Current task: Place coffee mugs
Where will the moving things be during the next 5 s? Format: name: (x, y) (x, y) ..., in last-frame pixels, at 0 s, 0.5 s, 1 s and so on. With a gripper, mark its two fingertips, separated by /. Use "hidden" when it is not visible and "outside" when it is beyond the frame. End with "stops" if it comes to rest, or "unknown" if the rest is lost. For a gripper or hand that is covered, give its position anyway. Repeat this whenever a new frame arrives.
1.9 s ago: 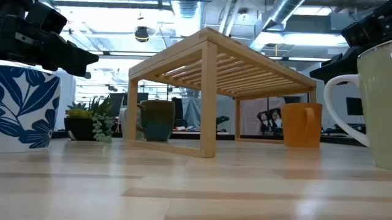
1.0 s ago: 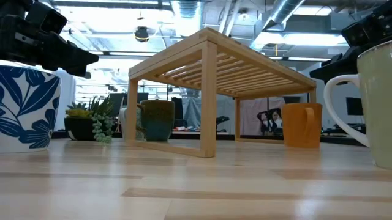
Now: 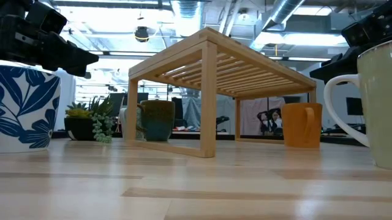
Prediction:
orange mug: (302, 125) (302, 125) (302, 125) (302, 125) (302, 125) (302, 125) (302, 125) (302, 125) (300, 125) (308, 123) (320, 110)
robot's right gripper: (303, 89)/(302, 90) (303, 89)/(302, 90) (303, 89)/(302, 90) (305, 26)/(304, 27) (301, 52)/(297, 57) (308, 100)/(313, 106) (305, 116)/(316, 121) (293, 123)/(305, 127) (292, 131)/(301, 134) (313, 129)/(315, 130) (338, 115)/(337, 117)

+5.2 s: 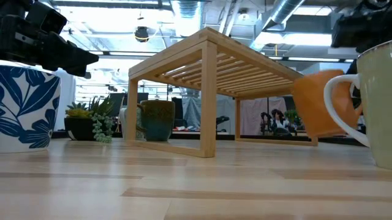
robot's right gripper: (346, 105)/(344, 107) (361, 42)/(355, 48) outside (253, 62)/(254, 63) (245, 71)/(246, 72) (246, 71)/(248, 73) (250, 65)/(254, 68) (267, 68)/(271, 71) (292, 67)/(293, 71) (309, 50)/(307, 57) (313, 24)/(313, 33)

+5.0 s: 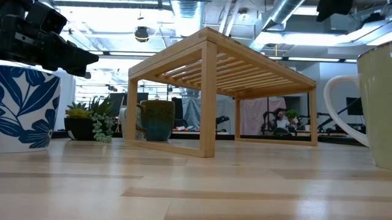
pale green mug with white handle: (375, 105) (375, 105) (375, 105) (375, 105) (375, 105) (375, 105) (375, 105) (353, 84) (297, 34) (267, 7) (275, 15)
robot's left gripper: (96, 59)/(96, 59) (96, 59)/(96, 59) (96, 59)/(96, 59) (97, 59)/(97, 59) (100, 52)/(100, 52) (101, 53)/(101, 53) (101, 53)/(101, 53) (103, 60)/(103, 60) (103, 61)/(103, 61) (105, 61)/(105, 61) (103, 58)/(103, 58)
robot's right gripper: (313, 24)/(313, 33) (310, 30)/(311, 39) (326, 26)/(324, 36) (381, 12)/(369, 29) (367, 61)/(367, 72) outside outside outside outside (274, 14)/(275, 15) (273, 26)/(274, 26)

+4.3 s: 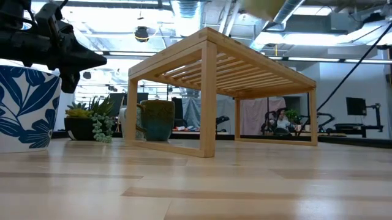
pale green mug with white handle: (264, 4) (272, 12) (279, 20) (287, 28) (283, 37) (281, 45) (280, 48) stops
robot's left gripper: (105, 61)/(105, 61) (105, 60)/(105, 60) (103, 56)/(103, 56) (103, 56)/(103, 56) (103, 56)/(103, 56) (103, 56)/(103, 56) (103, 56)/(103, 56) (103, 56)/(103, 56) (103, 56)/(103, 56) (104, 56)/(104, 56) (103, 52)/(103, 52)
robot's right gripper: outside (270, 28)/(271, 28) (280, 24)/(281, 25) (293, 33)/(295, 33) (286, 46)/(287, 47) (285, 47)/(287, 48) (285, 48)/(287, 49) (282, 52)/(285, 52) (281, 50)/(289, 52) (277, 27)/(286, 32) outside

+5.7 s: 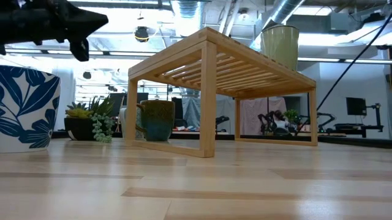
white textured mug: (132, 123) (132, 123) (132, 123) (132, 123) (132, 114) (153, 68) (200, 25) (219, 40) (224, 49) (228, 51) (236, 53)
robot's left gripper: (108, 19)/(108, 18) (130, 36)/(133, 33) (137, 85)/(142, 83) (133, 107)/(138, 107) (133, 109)/(133, 109) (156, 49)/(156, 49) (201, 6)/(201, 6) (221, 37)/(221, 37) (220, 46)/(220, 46) (222, 45)/(221, 45) (223, 36)/(222, 37)
robot's right gripper: outside/(319, 2) (299, 16)/(303, 23) (285, 52)/(291, 52) stops

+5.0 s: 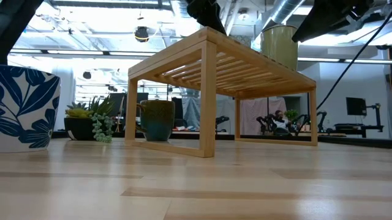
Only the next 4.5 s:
robot's left gripper: (223, 36)/(222, 37) (211, 27)/(212, 26) (194, 31)/(194, 27) (158, 7)/(157, 2) (152, 12)/(148, 5) (158, 12)/(153, 5) (161, 19)/(158, 12) stops
robot's right gripper: (285, 54)/(291, 54) (285, 54)/(291, 54) (286, 55)/(292, 55) (286, 53)/(292, 54) outside outside outside outside outside outside

